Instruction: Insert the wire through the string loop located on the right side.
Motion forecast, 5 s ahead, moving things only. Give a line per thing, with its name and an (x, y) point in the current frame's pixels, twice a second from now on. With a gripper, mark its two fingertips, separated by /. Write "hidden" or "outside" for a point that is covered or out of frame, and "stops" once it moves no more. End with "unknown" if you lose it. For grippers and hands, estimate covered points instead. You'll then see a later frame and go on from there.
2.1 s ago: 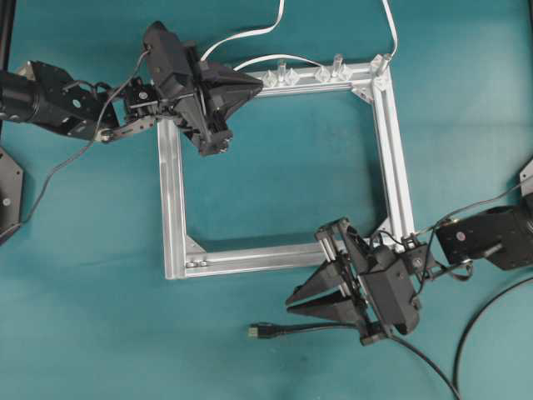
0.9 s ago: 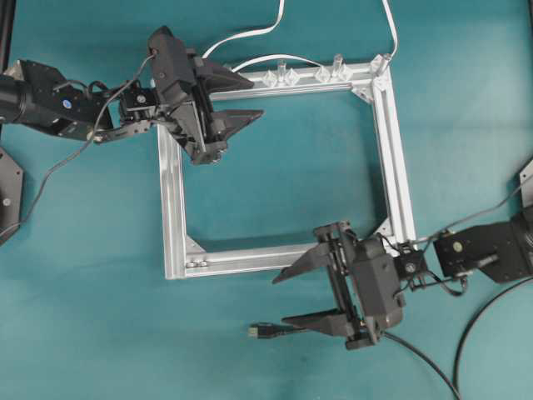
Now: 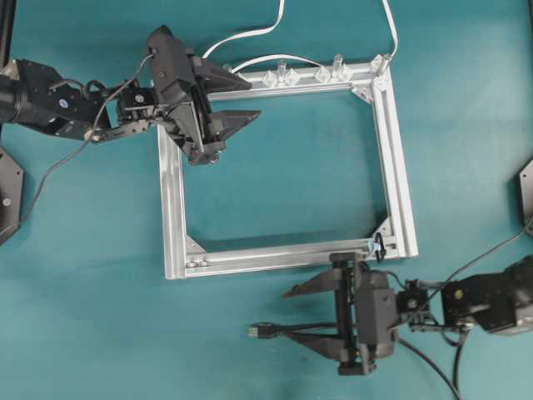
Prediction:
black USB cable: (406, 342) (406, 342) (406, 343) (406, 345) (407, 344) (410, 340) (413, 335) (424, 332) (442, 331) (459, 329) (470, 324)
robot's left gripper: (247, 80)/(261, 118) (244, 82)/(258, 120) (244, 84)/(258, 122) (245, 87)/(258, 125) (246, 89)/(259, 127) (246, 89)/(258, 128) (244, 92)/(257, 130) stops
robot's right gripper: (286, 342)/(284, 294) (280, 353)/(278, 308) (282, 352)/(281, 312) (285, 336)/(285, 330) (285, 333)/(285, 327) (286, 332)/(286, 326) (284, 324)/(283, 317) (288, 327)/(287, 320) (346, 329)/(345, 322) (405, 320)/(403, 314) (434, 305)/(431, 298)

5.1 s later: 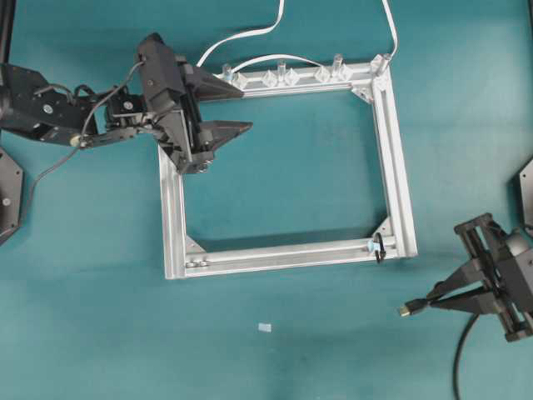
black USB cable: (471, 323) (478, 313) (478, 300) stops
robot's left gripper: (239, 90)/(251, 129) (237, 92)/(250, 130) (239, 96)/(251, 135) (239, 97)/(251, 136) (239, 97)/(250, 136) (237, 101)/(248, 139) (238, 103)/(249, 142) stops
robot's right gripper: (434, 304)/(432, 298) (432, 286)/(429, 280) (427, 256)/(426, 250) (425, 248)/(424, 242) (425, 248)/(424, 241) (421, 249)/(420, 243) (420, 247)/(419, 240) (420, 246)/(419, 240) (420, 246)/(419, 240) (419, 247)/(418, 240) (411, 251)/(410, 245)

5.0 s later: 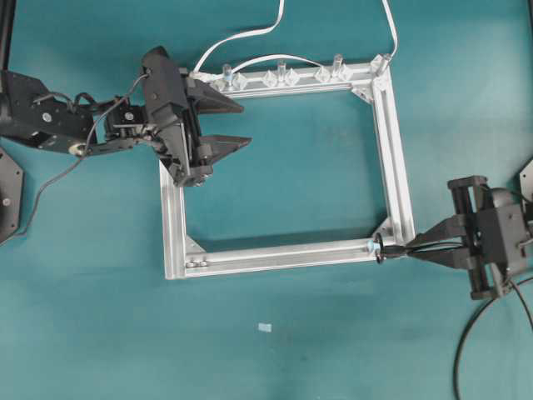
robot's left gripper: (239, 105)/(250, 144) (242, 109)/(252, 148) (243, 114)/(252, 153) (249, 147)/(254, 188) (259, 199)/(262, 241) (271, 211)/(274, 253) (332, 225)/(337, 266) (365, 232)/(372, 273) (369, 241)/(372, 259) stops
robot's right gripper: (411, 251)/(410, 245) (391, 252)/(391, 246) (383, 252)/(383, 246) stops

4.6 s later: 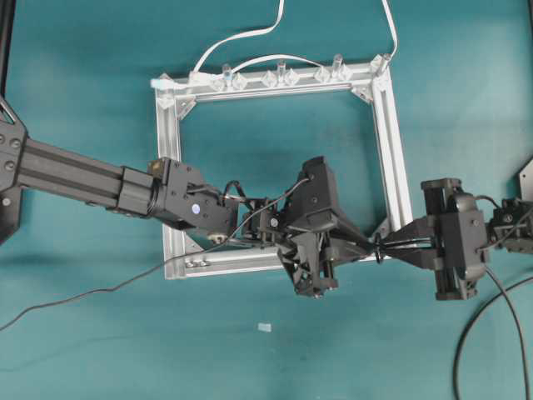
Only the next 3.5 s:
black USB cable: (473, 300) (473, 300) (469, 299) (452, 288) (405, 277) (382, 264) (379, 258) (379, 255)
robot's left gripper: (367, 241)/(370, 257) (367, 241)/(370, 257) (361, 242)/(364, 259) (325, 235)/(328, 252) (251, 227)/(253, 245) (178, 242)/(179, 258) (145, 249)/(147, 265) (143, 240)/(150, 278)
robot's right gripper: (381, 248)/(380, 242) (382, 249)/(381, 242) (387, 271)/(383, 219) (394, 271)/(389, 219) (394, 271)/(389, 219) (393, 270)/(389, 218) stops

